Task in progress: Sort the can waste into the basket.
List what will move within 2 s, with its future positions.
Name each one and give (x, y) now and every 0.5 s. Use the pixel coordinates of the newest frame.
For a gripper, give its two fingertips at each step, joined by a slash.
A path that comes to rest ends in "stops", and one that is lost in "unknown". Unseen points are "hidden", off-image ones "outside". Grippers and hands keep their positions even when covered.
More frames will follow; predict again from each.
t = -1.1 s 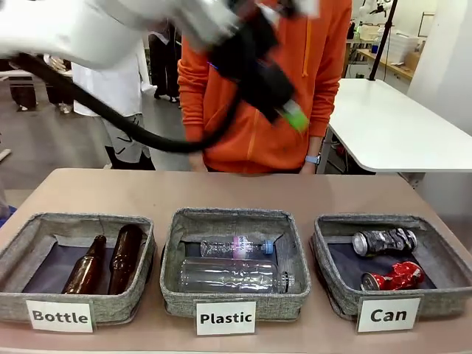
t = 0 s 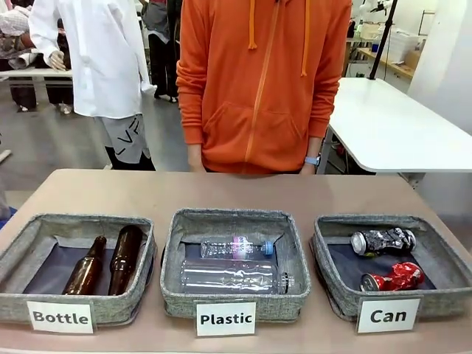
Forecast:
robot's left gripper: outside outside (1, 176)/(30, 180) outside/(19, 182) outside/(19, 180)
robot's right gripper: outside (389, 200)/(394, 180) (402, 192)/(411, 171) stops

